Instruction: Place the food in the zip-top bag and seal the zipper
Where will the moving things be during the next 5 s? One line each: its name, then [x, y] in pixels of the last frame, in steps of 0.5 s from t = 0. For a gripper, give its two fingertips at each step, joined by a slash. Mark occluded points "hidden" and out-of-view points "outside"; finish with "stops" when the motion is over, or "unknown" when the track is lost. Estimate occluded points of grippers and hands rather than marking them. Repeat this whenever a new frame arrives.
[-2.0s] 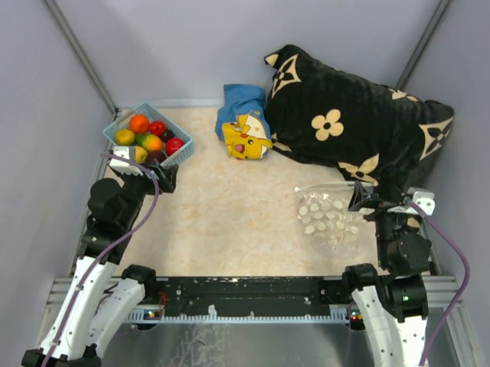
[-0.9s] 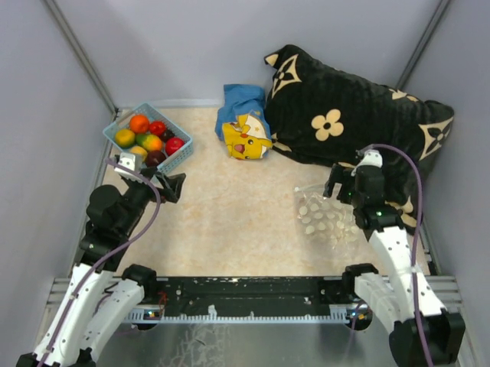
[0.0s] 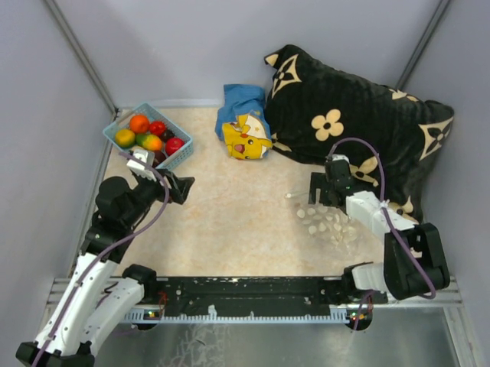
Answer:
clear dotted zip-top bag: [328, 220] [316, 219] [299, 212] [282, 203] [273, 201] [271, 200] [270, 199] [270, 199] [270, 197] [270, 195] [268, 194]
robot's left gripper: [170, 171]/[194, 178] [180, 175]/[201, 184] [195, 182]/[212, 188] [209, 180]/[223, 179] [229, 185]/[240, 184] [236, 186]/[246, 186] [235, 185]/[245, 184] [232, 185]/[242, 183] [235, 188]/[243, 186] [236, 189]/[243, 188] [240, 192]/[245, 191]
robot's right gripper: [313, 199]/[337, 200] [317, 199]/[318, 199] [300, 190]/[301, 190] [277, 186]/[278, 185] [269, 184]/[270, 184] [269, 183]/[269, 183] [268, 183]/[269, 183] [268, 184]/[268, 183] stops

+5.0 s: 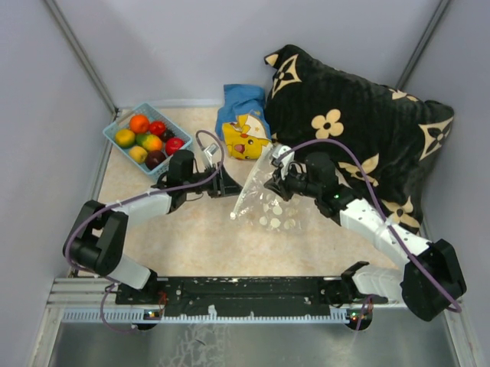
clear dotted zip-top bag: [268, 193] [260, 197] [256, 191] [253, 170] [258, 166] [262, 162] [262, 165] [258, 166] [258, 169] [258, 167] [260, 165]
robot's left gripper: [240, 193]/[246, 191] [247, 193]/[250, 192] [247, 190]/[247, 190] [248, 179]/[248, 179] [257, 169]/[257, 169] [254, 167]/[254, 167] [255, 169]/[255, 169] [235, 168]/[235, 168] [238, 173]/[238, 173] [234, 172]/[234, 172] [233, 171]/[241, 172]
robot's right gripper: [264, 185]/[264, 184] [259, 188]/[259, 188] [256, 188]/[259, 185] [254, 181]/[266, 176] [256, 160]/[271, 158] [279, 164]/[284, 164] [272, 164]/[279, 165] [284, 172]/[284, 172] [279, 175]/[284, 174] [282, 170]/[283, 170] [283, 164]/[284, 164]

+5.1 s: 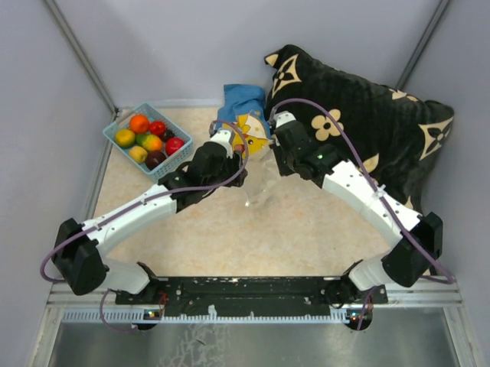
clear dotted zip-top bag: [260, 165] [263, 167] [268, 169] [274, 169] [274, 169] [274, 169] [274, 169] [274, 170] [273, 171] [269, 171] [264, 172]
bright red apple: [175, 146] [175, 146] hidden [175, 146] [174, 146] [173, 147] [173, 149] [172, 146] [181, 147] [212, 164] [235, 179]
robot's left gripper: [232, 170]/[246, 172] [224, 163]/[246, 164] [179, 150]/[202, 145] [153, 141]/[176, 133] [162, 143]/[182, 138] [165, 148]/[184, 143] [166, 153]/[185, 148] [164, 148]/[183, 143] [176, 146]/[194, 139] [212, 159]/[227, 159] [238, 170]/[249, 177]

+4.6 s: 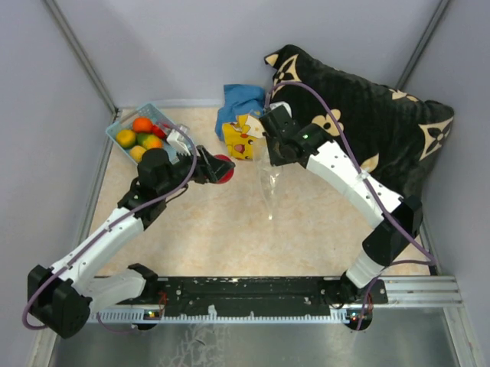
clear dotted zip-top bag: [268, 171] [263, 172] [259, 173] [256, 172] [254, 172] [254, 173] [255, 173] [255, 172] stops
bright red apple: [220, 169] [240, 183] [250, 186] [248, 179] [246, 187] [249, 197] [253, 197] [255, 195] stops
robot's left gripper: [219, 162]/[234, 164] [244, 173]/[253, 182] [256, 176]/[267, 185] [244, 169]/[262, 174] [238, 169]/[261, 173] [230, 171]/[255, 175] [229, 184]/[241, 186] [233, 173]/[233, 173] [235, 174]/[235, 174] [237, 173]/[255, 177] [248, 165]/[248, 165]
robot's right gripper: [277, 159]/[278, 159] [272, 163]/[272, 163] [266, 165]/[267, 164] [262, 167]/[263, 166] [256, 169]/[257, 168] [257, 168]/[257, 168] [257, 168]/[257, 168] [276, 164]/[276, 164] [281, 160]/[281, 159] [273, 163]/[273, 163] [274, 167]/[279, 166]

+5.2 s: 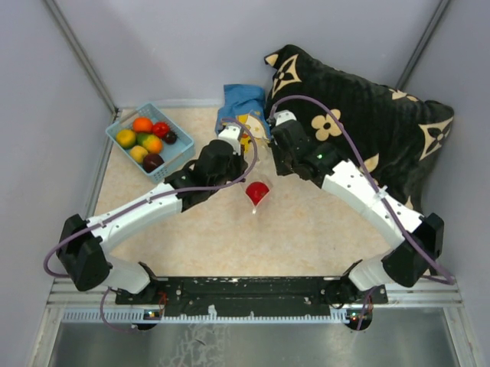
clear dotted zip-top bag: [258, 169] [264, 169] [271, 170] [277, 171] stops
bright red apple: [257, 193] [266, 192] [276, 190] [284, 188] [285, 187] [286, 187] [286, 186] [286, 186] [286, 187] stops
dark maroon fruit: [152, 162] hidden hidden hidden [152, 162] [152, 162] [155, 160] [158, 158] [174, 161] [194, 165] [214, 166]
robot's left gripper: [246, 164]/[246, 164] [242, 159]/[242, 159] [246, 159]/[258, 162] [213, 147]/[231, 146] [155, 146]/[177, 139] [142, 160]/[162, 152] [149, 164]/[168, 156] [152, 161]/[170, 155] [151, 153]/[170, 145] [175, 156]/[193, 149] [208, 162]/[224, 159]
robot's right gripper: [278, 165]/[282, 164] [287, 158]/[288, 158] [293, 152]/[293, 152] [287, 156]/[288, 156] [285, 154]/[286, 154] [283, 156]/[284, 155] [283, 156]/[284, 156] [283, 156]/[284, 156] [284, 157]/[284, 157] [283, 160]/[284, 159] [280, 161]/[281, 161]

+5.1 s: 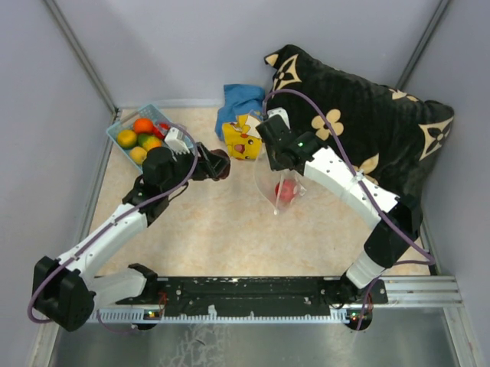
clear dotted zip-top bag: [277, 174] [273, 174] [269, 175] [266, 175] [264, 172] [263, 171] [262, 171] [261, 171] [260, 171] [259, 172] [253, 175]
bright red apple: [286, 190] [280, 192] [275, 194] [270, 195] [270, 191] [269, 191] [269, 191] [268, 194] [266, 197] [263, 201] [249, 207]
dark maroon fruit: [218, 164] [230, 167] [242, 171] [252, 174] [255, 170] [259, 181] [263, 193] [262, 194] [261, 195] [260, 195] [258, 191]
robot's left gripper: [212, 160]/[228, 159] [238, 168]/[251, 172] [251, 168]/[265, 176] [248, 168]/[264, 174] [248, 165]/[267, 169] [245, 163]/[267, 167] [238, 165]/[260, 169] [225, 189]/[244, 189] [242, 204]/[250, 204] [253, 196]/[253, 196] [254, 191]/[254, 191]
robot's right gripper: [279, 162]/[280, 162] [273, 166]/[274, 165] [268, 167]/[269, 167] [265, 167]/[266, 167] [263, 165]/[264, 165] [261, 165]/[262, 164] [261, 165]/[261, 165] [261, 167]/[262, 167] [261, 169]/[261, 169] [272, 164]/[272, 164] [276, 164]/[277, 163]

